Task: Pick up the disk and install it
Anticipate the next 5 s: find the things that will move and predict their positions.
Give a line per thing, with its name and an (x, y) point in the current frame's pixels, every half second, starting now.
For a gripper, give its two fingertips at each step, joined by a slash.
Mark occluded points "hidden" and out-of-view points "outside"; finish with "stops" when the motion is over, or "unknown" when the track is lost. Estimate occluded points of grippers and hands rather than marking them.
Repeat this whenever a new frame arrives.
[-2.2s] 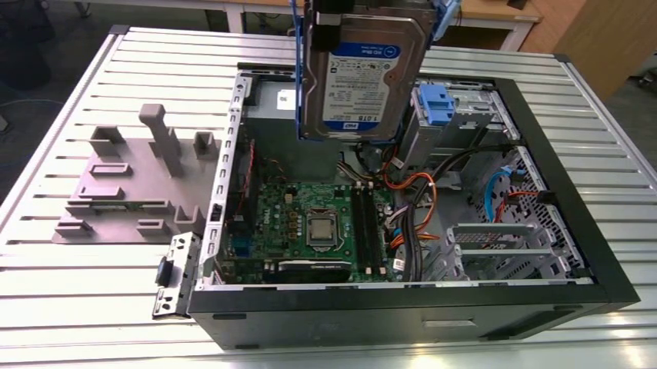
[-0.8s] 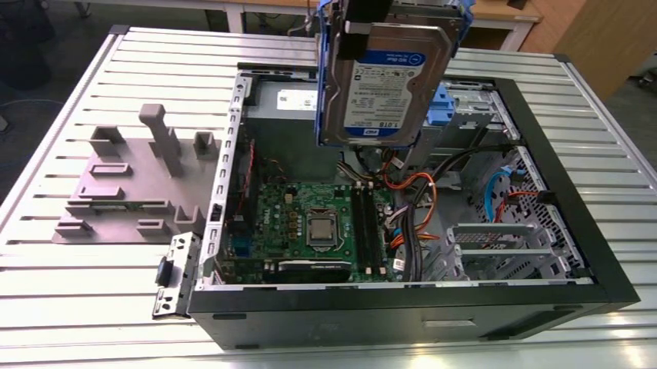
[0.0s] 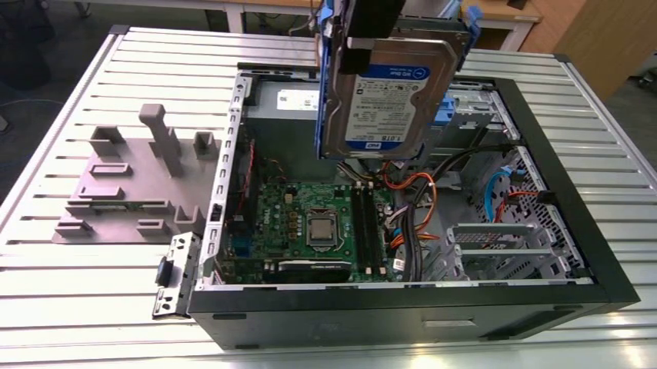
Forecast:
hard disk in blue caddy: (388, 88) (395, 93) (402, 98) (409, 104) (415, 110) (421, 119) (429, 124) (442, 126) (455, 128) (465, 132) (470, 135)
gripper: (348, 49)/(350, 69) (355, 54)/(358, 74) (370, 57)/(374, 77) (373, 60)/(378, 81) (375, 70)/(379, 91) (378, 80)/(383, 103) (389, 85)/(395, 108) (403, 88)/(409, 110) (417, 90)/(424, 112) (427, 93)/(435, 116) (433, 99)/(441, 122)

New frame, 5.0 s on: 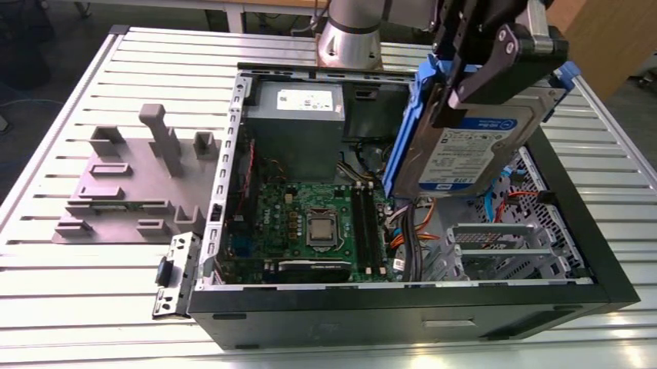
hard disk in blue caddy: (470, 135) (476, 146) (483, 154) (493, 159) (503, 165) (512, 170) (519, 174) (526, 179) (533, 183) (539, 187) (542, 189)
gripper: (433, 99)/(441, 122) (439, 110)/(447, 133) (444, 116)/(453, 140) (459, 119)/(469, 143) (471, 124)/(481, 148) (480, 132)/(491, 157) (491, 139)/(503, 165) (504, 144)/(516, 169) (515, 148)/(528, 174) (519, 152)/(532, 178) (520, 154)/(533, 179)

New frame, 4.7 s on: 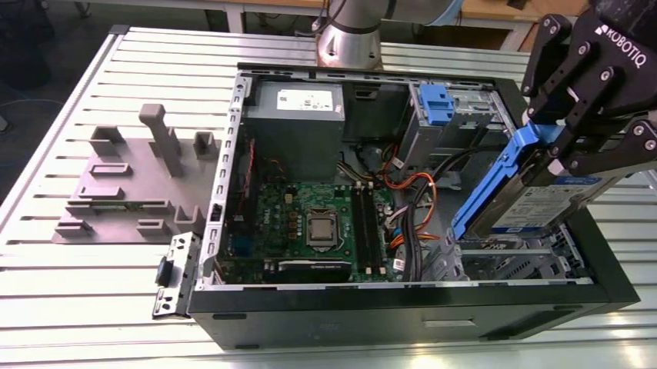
hard disk in blue caddy: (542, 189) (542, 189) (542, 190) (543, 190) (546, 190) (546, 192) (545, 195) (544, 197) (543, 199) stops
gripper: (519, 153)/(532, 179) (520, 154)/(533, 179) (520, 154)/(533, 179) (521, 154)/(533, 179) (525, 155)/(538, 180) (526, 157)/(539, 182) (525, 159)/(538, 184) (523, 162)/(535, 187) (522, 167)/(534, 192) (521, 169)/(533, 194) (518, 172)/(530, 197)

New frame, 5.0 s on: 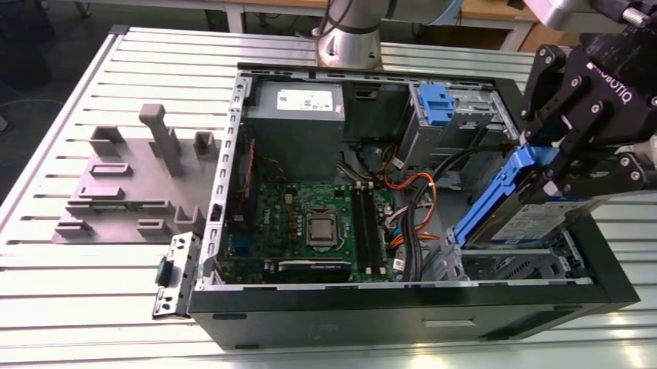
hard disk in blue caddy: (540, 203) (539, 205) (537, 207) (536, 209) (535, 211) (533, 214) (531, 216) (527, 219) (523, 223) stops
gripper: (518, 172)/(530, 197) (516, 176)/(528, 201) (513, 179)/(525, 204) (511, 183)/(522, 207) (508, 187)/(519, 211) (506, 190)/(517, 215) (503, 194)/(513, 219) (500, 199)/(510, 223) (496, 204)/(506, 228) (493, 209)/(503, 232) (493, 209)/(502, 233)

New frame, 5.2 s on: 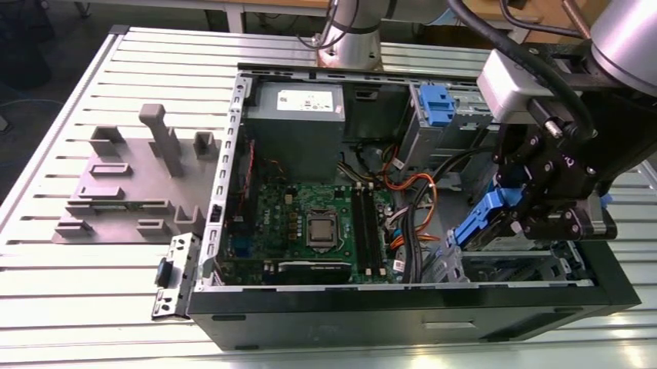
hard disk in blue caddy: (519, 227) (514, 230) (505, 237) (493, 246) (489, 250) stops
gripper: (493, 209)/(502, 233) (493, 209)/(502, 233) (492, 206)/(504, 236) (491, 203)/(505, 239) (491, 204)/(505, 238) (491, 217)/(497, 233) (490, 228)/(490, 230) stops

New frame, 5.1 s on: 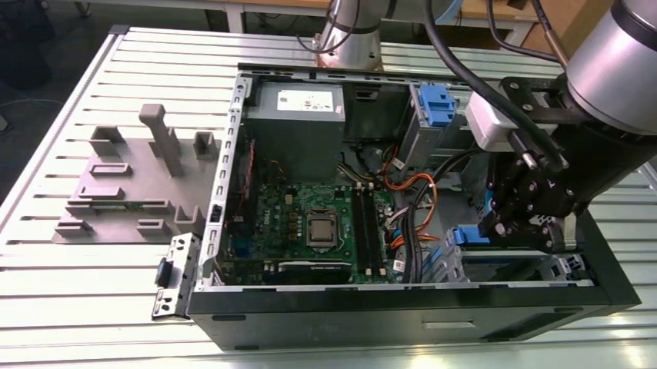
gripper: (488, 232)/(488, 233) (500, 232)/(501, 233) (515, 232)/(515, 233) (519, 231)/(519, 232) (522, 228)/(523, 228) (529, 223)/(529, 223) (533, 216)/(533, 216) (532, 208)/(532, 208) (531, 204)/(532, 204) stops

